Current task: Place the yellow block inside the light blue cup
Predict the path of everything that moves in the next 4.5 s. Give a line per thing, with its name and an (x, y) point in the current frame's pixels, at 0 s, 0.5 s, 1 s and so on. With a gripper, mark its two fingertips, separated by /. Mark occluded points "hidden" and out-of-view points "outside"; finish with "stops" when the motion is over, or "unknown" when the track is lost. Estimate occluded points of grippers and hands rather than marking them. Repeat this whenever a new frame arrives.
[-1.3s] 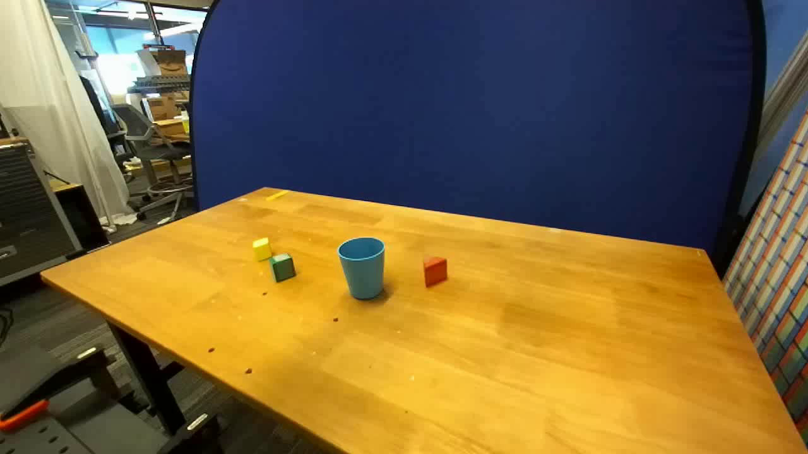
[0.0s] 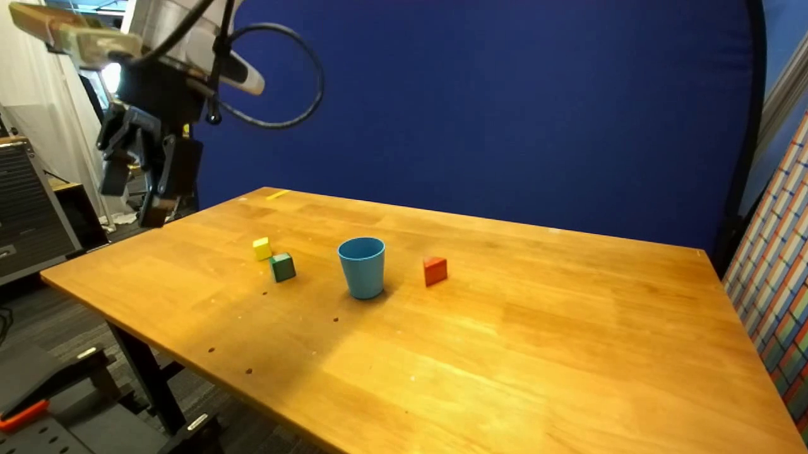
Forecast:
yellow block: (261, 248) (261, 248) (261, 248) (261, 248) (261, 248) (268, 245) (288, 235) (310, 227) (331, 219) (342, 214)
gripper: (151, 226)/(113, 197) (131, 280)/(85, 259) (194, 273)/(149, 263) (241, 263)/(197, 261) (280, 255)/(240, 257) (272, 257)/(253, 259) (312, 230)/(296, 232) (368, 185)/(352, 188) (374, 210)/(358, 211) (348, 241)/(333, 240)

